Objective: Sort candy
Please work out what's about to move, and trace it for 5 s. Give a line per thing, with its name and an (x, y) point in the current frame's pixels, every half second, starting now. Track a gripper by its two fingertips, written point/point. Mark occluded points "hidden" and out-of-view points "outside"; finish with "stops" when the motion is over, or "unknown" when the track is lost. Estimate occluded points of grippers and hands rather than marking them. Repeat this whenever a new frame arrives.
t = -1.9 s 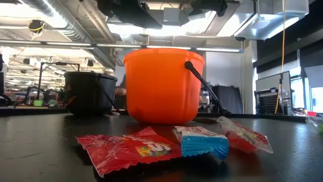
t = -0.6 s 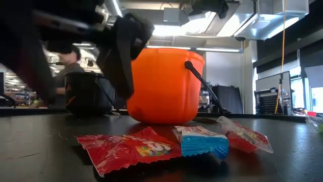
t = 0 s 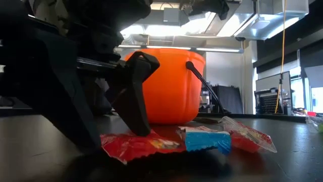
red Skittles packet: (137, 145) (130, 94) (145, 21) hidden hidden hidden hidden hidden hidden hidden hidden
blue and white candy bar: (205, 139) (208, 141) (216, 143) stops
green candy in clear wrapper: (317, 124) (317, 124) (317, 124) (317, 124) (317, 124) (317, 124) (317, 124) (317, 124) (316, 124) (313, 120) (282, 75)
left gripper: (93, 151)/(145, 134) (100, 96)/(127, 87) (118, 15)/(132, 13) (147, 23)/(155, 24) outside outside outside outside outside outside outside
right gripper: (189, 15)/(182, 9) (189, 15)/(182, 9) (189, 15)/(182, 9) (189, 15)/(182, 9) (203, 19)/(202, 13) (244, 32)/(249, 27) (277, 59)/(283, 56) (296, 91)/(303, 92) (311, 116)/(319, 120) (313, 115)/(319, 117) (277, 69)/(287, 70)

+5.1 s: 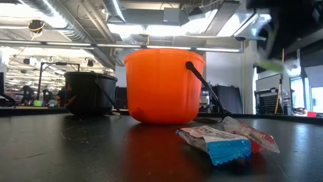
green candy in clear wrapper: (274, 64) (223, 12) hidden hidden hidden hidden hidden hidden hidden hidden hidden
right gripper: (267, 58)/(279, 59) (226, 8)/(232, 7) outside outside outside outside outside outside outside outside outside

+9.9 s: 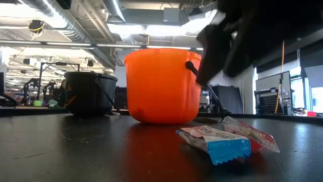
blue and white candy bar: (216, 143) (190, 144) (181, 142) (178, 141) (173, 140) (167, 134) (158, 94) (115, 15) (119, 11) (121, 7) (115, 4)
left gripper: outside outside outside outside outside outside outside outside outside (103, 0)/(108, 11) (110, 2)/(113, 14)
right gripper: (201, 84)/(230, 75) (203, 128)/(232, 135) (197, 117)/(228, 118) (181, 108)/(210, 108) (185, 123)/(206, 128) (188, 131)/(200, 140) (179, 95)/(187, 102) (134, 25)/(139, 26) (133, 21)/(136, 18) (130, 17)/(132, 11) (124, 14)/(126, 7)

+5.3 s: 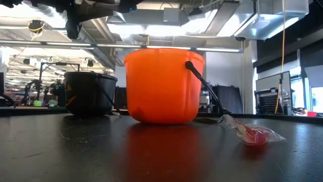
blue and white candy bar: (113, 4) (99, 12) (85, 21) (84, 28) (84, 58) hidden hidden hidden hidden hidden hidden
red candy in clear wrapper: (254, 133) (254, 133) (254, 133) (254, 133) (254, 133) (254, 133) (254, 133) (254, 133) (248, 125) (232, 105) (223, 93)
left gripper: (112, 4)/(113, 13) (96, 10)/(99, 16) (81, 17)/(85, 20) (78, 23)/(84, 24) (81, 55)/(86, 55) (85, 61)/(93, 59) outside outside outside outside outside
right gripper: (122, 13)/(124, 6) outside outside outside outside outside outside outside (240, 115)/(277, 123) (235, 104)/(253, 110) (232, 97)/(239, 103)

